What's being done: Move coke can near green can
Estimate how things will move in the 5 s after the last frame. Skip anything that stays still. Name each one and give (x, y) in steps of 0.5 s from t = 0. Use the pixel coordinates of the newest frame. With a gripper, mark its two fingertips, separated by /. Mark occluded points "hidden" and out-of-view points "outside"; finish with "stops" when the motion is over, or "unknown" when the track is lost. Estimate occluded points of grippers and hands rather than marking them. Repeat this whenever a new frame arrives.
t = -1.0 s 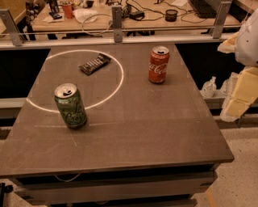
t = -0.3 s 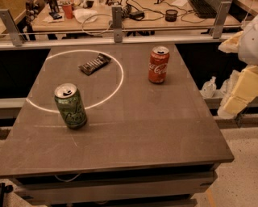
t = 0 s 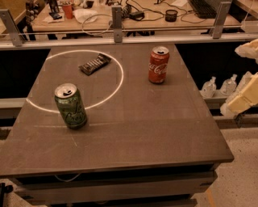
robot gripper: (224, 110)/(237, 51) (217, 108)/(243, 56) (204, 106)/(240, 63) (197, 109)/(234, 72) (194, 109)/(233, 74) (190, 106)/(230, 73) (181, 99)/(222, 71) (173, 93)/(214, 68) (164, 89)/(202, 66) (157, 86)/(192, 63) (151, 83)/(184, 60)

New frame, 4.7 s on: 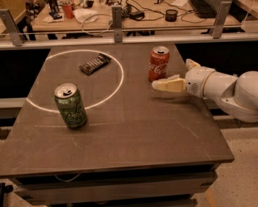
red Coca-Cola can: (159, 65) (159, 65) (159, 65) (160, 64) (157, 64) (152, 65) (148, 65) (138, 71) (127, 78) (117, 86) (109, 94)
robot gripper: (154, 85)/(188, 62) (150, 82)/(182, 60) (148, 76)/(175, 58) (151, 71)/(169, 60) (148, 69)/(164, 60) (144, 70)/(159, 60) (139, 71)/(155, 61) (130, 78)/(146, 65) (119, 87)/(135, 71) (109, 95)/(125, 77) (101, 103)/(117, 84)

